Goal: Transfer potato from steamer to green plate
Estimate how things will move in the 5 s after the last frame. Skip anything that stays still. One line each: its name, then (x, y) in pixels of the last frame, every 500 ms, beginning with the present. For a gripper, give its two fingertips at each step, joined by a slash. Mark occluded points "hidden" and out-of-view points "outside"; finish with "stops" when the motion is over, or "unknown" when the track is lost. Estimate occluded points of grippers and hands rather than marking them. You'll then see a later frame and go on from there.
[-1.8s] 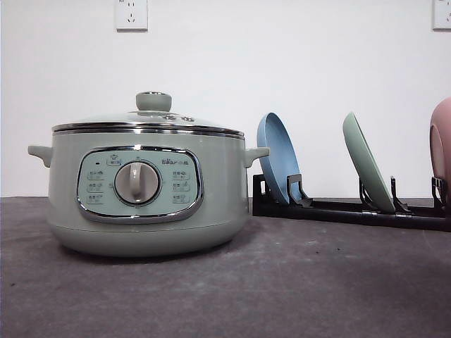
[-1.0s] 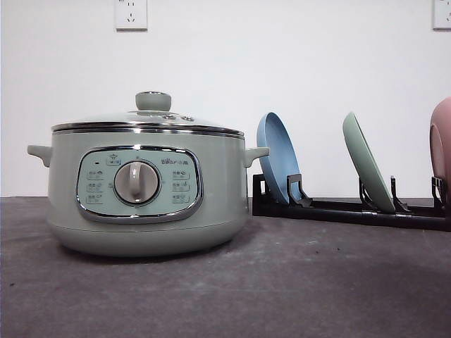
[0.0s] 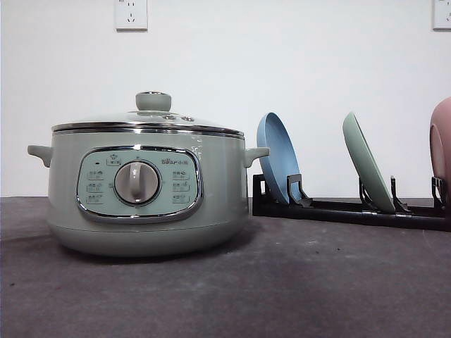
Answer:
green plate: (369, 163) (369, 163) (369, 163) (369, 163) (369, 163) (369, 163) (369, 163) (369, 163) (369, 163) (367, 142) (367, 90)
robot's left gripper: outside outside (35, 7)/outside (33, 12)/outside stops
robot's right gripper: outside outside outside outside outside (361, 10)/(393, 27) (335, 84)/(364, 94) (335, 129)/(354, 135) (341, 131)/(343, 132) (337, 124)/(338, 124) (340, 60)/(340, 60)

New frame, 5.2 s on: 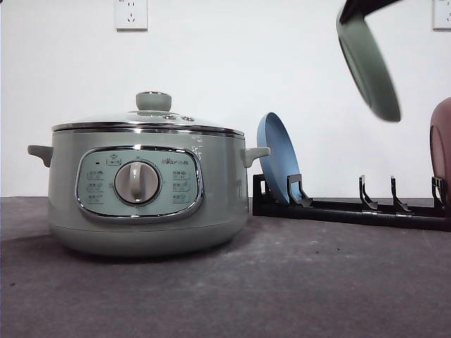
green plate: (369, 64) (388, 89) (392, 156) (363, 242) (362, 269) stops
robot's left gripper: (33, 13)/outside (33, 13)/outside (33, 13)/outside (33, 13)/outside (33, 13)/outside (33, 13)/outside (33, 13)/outside (33, 13)/outside outside (137, 37)/(169, 15) (158, 106)/(190, 95)
robot's right gripper: (335, 26)/(336, 27) (362, 11)/(362, 11) (356, 134)/(356, 134) (330, 254)/(330, 254) (328, 320)/(340, 293) (276, 180)/(296, 172) outside outside outside outside outside

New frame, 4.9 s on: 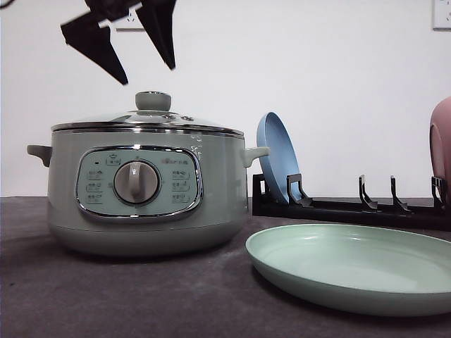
glass steamer lid: (149, 120) (149, 120) (149, 120) (149, 120) (147, 117) (124, 94) (72, 58) (11, 54) (3, 55) stops
robot's left gripper: (156, 96)/(189, 84) (166, 122)/(199, 113) (175, 127)/(192, 123) (181, 125)/(181, 125) (180, 125)/(180, 125) (157, 91)/(158, 91) (98, 53)/(98, 53) (30, 52)/(30, 52) (24, 52)/(24, 52) stops
robot's right gripper: outside outside outside outside outside outside outside outside outside/(220, 24) (131, 90)/(165, 106) (121, 151)/(158, 157)

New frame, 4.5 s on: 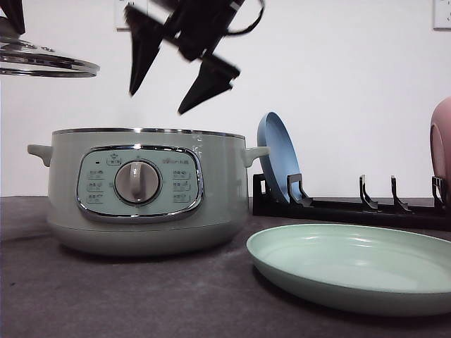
glass steamer lid: (2, 56) (2, 56) (2, 56) (3, 55) (5, 55) (7, 55) (34, 52) (56, 49) (71, 48) (90, 45) (118, 66)
brown potato: hidden hidden hidden hidden hidden (229, 9) (321, 15) (354, 139) (365, 225) (365, 247) (363, 247)
robot's left gripper: (24, 52)/(24, 52) (23, 52)/(23, 52) (23, 52)/(23, 52) (23, 52)/(23, 52) (23, 52)/(23, 52) (27, 52)/(27, 52) (57, 49)/(57, 49) (83, 47)/(83, 47) (99, 44)/(99, 44) (116, 42)/(116, 42) (140, 51)/(140, 50)
robot's right gripper: (131, 90)/(165, 106) (121, 151)/(158, 157) (121, 173)/(159, 177) (132, 190)/(154, 192) (137, 166)/(150, 168) (191, 31)/(201, 35) (288, 16)/(298, 21) (323, 129)/(335, 133) (337, 227)/(352, 231) (326, 248)/(367, 257) (315, 161)/(366, 173)

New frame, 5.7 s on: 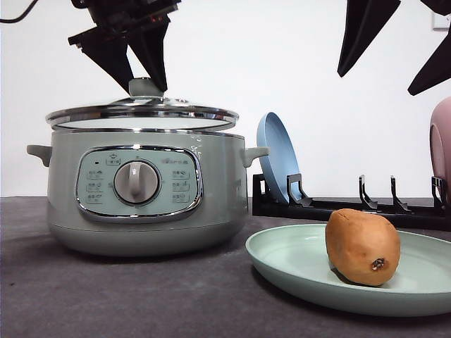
glass steamer lid: (143, 113) (151, 113) (149, 119) stops
robot's left gripper: (175, 109)/(175, 109) (182, 111)/(182, 111) (180, 123)/(180, 123) (172, 126)/(188, 123) (164, 113)/(192, 107) (146, 25)/(174, 3) outside outside outside outside outside
robot's right gripper: (342, 73)/(393, 89) (345, 76)/(396, 92) (346, 77)/(398, 93) (346, 77)/(398, 93) (348, 80)/(400, 95) (327, 71)/(375, 96) (320, 65)/(365, 100) (340, 81)/(340, 81) (333, 74)/(333, 74) stops

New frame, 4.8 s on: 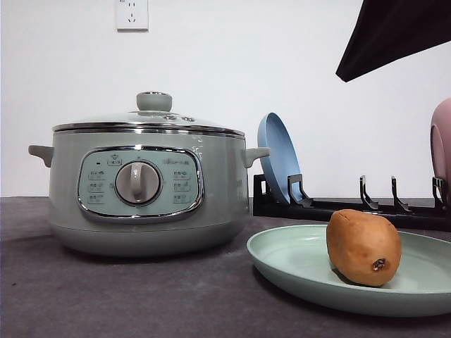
robot's right gripper: (332, 73)/(332, 73) (332, 73)/(332, 73) (332, 73)/(332, 73) (332, 73)/(332, 73) (332, 73)/(332, 73) (332, 73)/(332, 73) (342, 70)/(342, 70) outside outside outside outside

